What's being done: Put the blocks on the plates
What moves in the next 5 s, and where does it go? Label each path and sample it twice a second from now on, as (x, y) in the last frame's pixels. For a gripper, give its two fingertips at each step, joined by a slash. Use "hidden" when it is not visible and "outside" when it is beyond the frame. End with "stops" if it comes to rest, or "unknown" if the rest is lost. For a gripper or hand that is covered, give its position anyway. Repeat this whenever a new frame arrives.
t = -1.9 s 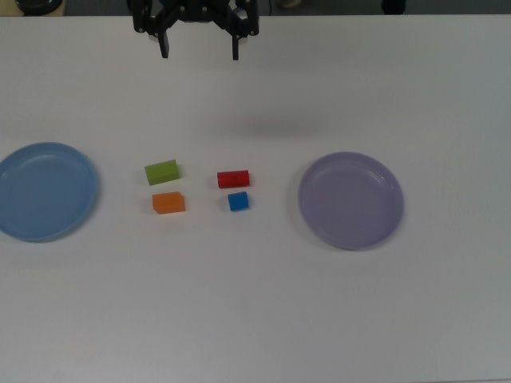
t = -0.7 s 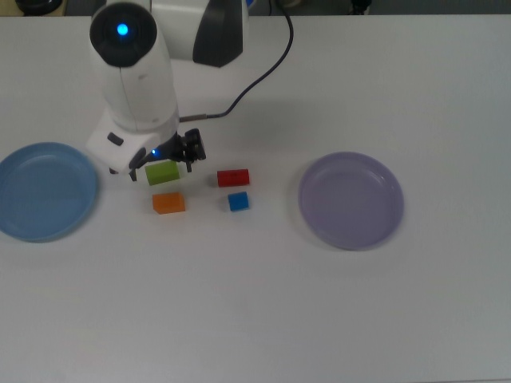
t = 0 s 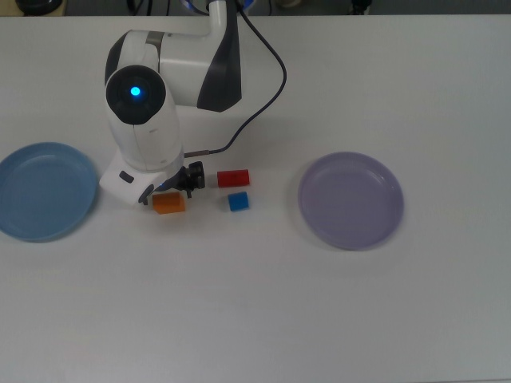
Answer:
orange block: (168, 203) (169, 203) (159, 203) (65, 178) (27, 177) (36, 184) stops
green block: hidden hidden (162, 172) (162, 172) (162, 172) (162, 172) (162, 172) (162, 172) (162, 172) (160, 174) (82, 173)
gripper: (146, 202)/(187, 195) (151, 206)/(181, 202) (141, 205)/(169, 202) (44, 175)/(76, 177) (6, 173)/(35, 177) (10, 178)/(54, 182) (87, 171)/(136, 164) (128, 172)/(174, 159) (139, 173)/(179, 160) (142, 176)/(173, 166) (63, 171)/(99, 167)

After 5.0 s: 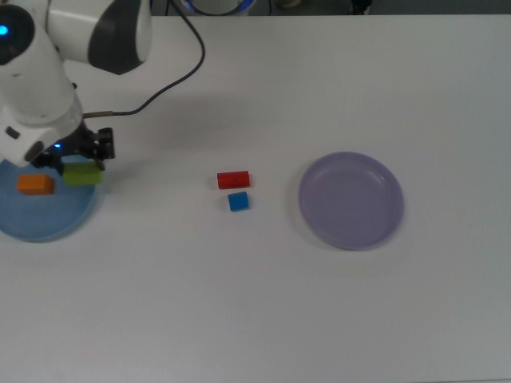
orange block: (36, 184) (48, 181) (52, 180) stops
green block: (82, 173) (70, 200) (57, 201) (57, 208) stops
blue cube: (238, 201) (238, 201) (238, 201) (238, 201) (238, 201) (236, 201) (235, 201) (254, 198) (305, 195) (342, 205) (347, 214)
gripper: (63, 171)/(99, 167) (49, 198)/(84, 196) (36, 195)/(73, 193) (40, 196)/(92, 194) (184, 199)/(233, 193) (213, 201)/(248, 196) (221, 200)/(248, 196) (228, 200)/(247, 197) (306, 186)/(326, 182) (325, 203)/(346, 198) (283, 193)/(328, 185)

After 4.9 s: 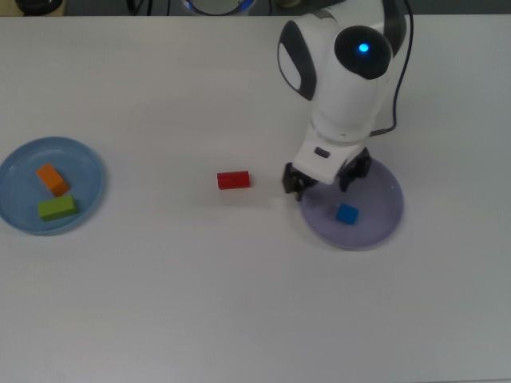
red cylinder block: (233, 180) (233, 180) (233, 180) (233, 180) (235, 178) (299, 166) (329, 175) (345, 183) (343, 184) (343, 180) (343, 171)
gripper: (303, 200)/(342, 191) (212, 175)/(259, 168) (206, 171)/(249, 162) (210, 185)/(252, 175) (217, 185)/(249, 178) (277, 174)/(311, 166) (332, 181)/(362, 174) (326, 187)/(364, 179) (297, 166)/(345, 166) (218, 108)/(274, 119) (196, 58)/(255, 70)

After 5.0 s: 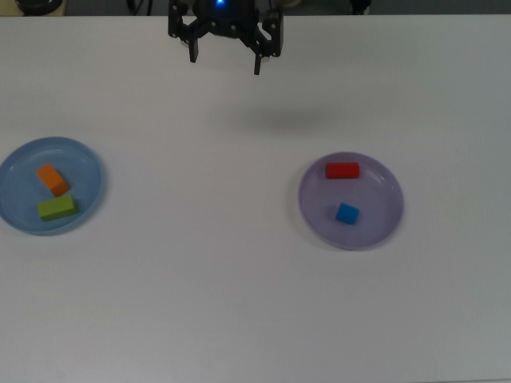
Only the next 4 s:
gripper: (196, 58)/(255, 70) (187, 74)/(245, 84) (186, 69)/(245, 78) (179, 58)/(238, 61) (179, 59)/(238, 60) stops

